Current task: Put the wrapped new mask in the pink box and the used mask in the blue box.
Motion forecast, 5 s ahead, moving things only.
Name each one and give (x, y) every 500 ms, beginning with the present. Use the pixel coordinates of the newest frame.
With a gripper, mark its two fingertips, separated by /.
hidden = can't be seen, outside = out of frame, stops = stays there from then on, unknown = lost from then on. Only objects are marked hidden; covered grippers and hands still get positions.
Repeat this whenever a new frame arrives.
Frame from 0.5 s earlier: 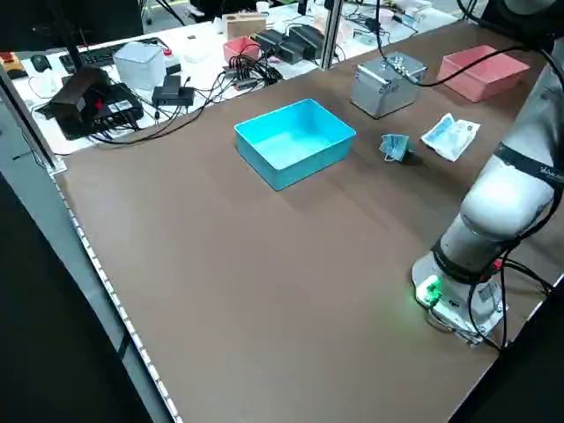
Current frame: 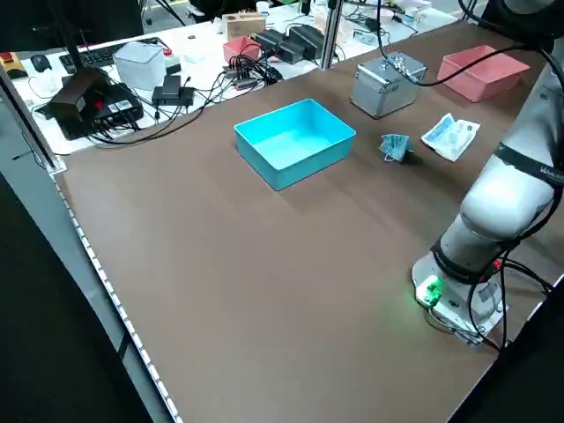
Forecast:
crumpled blue used mask: (396, 147) (396, 147) (396, 147) (396, 147) (395, 147) (394, 148) (374, 122) (353, 94) (328, 111) (302, 132) (298, 140)
left gripper: (305, 14)/(331, 9) (328, 49)/(354, 42) (351, 83)/(375, 76) (376, 116)/(396, 110) (396, 142)/(410, 137) (398, 148)/(404, 145) (379, 122)/(384, 119) (359, 94)/(364, 91) (332, 110)/(337, 107) (305, 130)/(310, 127) (295, 112)/(307, 108)
right gripper: outside outside outside outside outside (460, 92)/(472, 99) (458, 107)/(467, 111) (456, 123)/(460, 124) (456, 123)/(461, 124) (457, 122)/(462, 123) (477, 103)/(481, 104)

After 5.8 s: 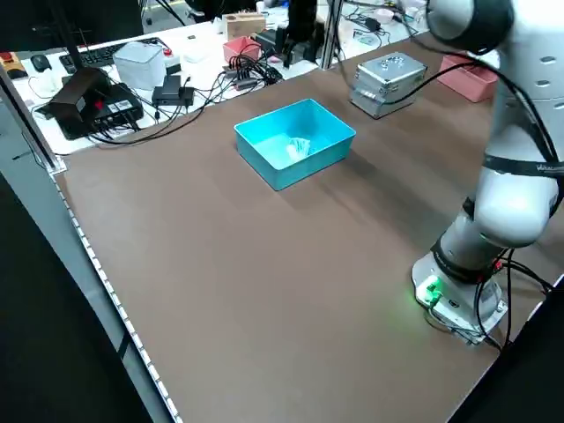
left gripper: (286, 68)/(314, 62) (290, 51)/(317, 45) (294, 35)/(320, 29) (296, 23)/(323, 17) stops
right gripper: (516, 66)/(520, 68) (507, 59)/(513, 62) (499, 53)/(507, 56) (493, 48)/(502, 52) outside outside outside outside outside outside outside

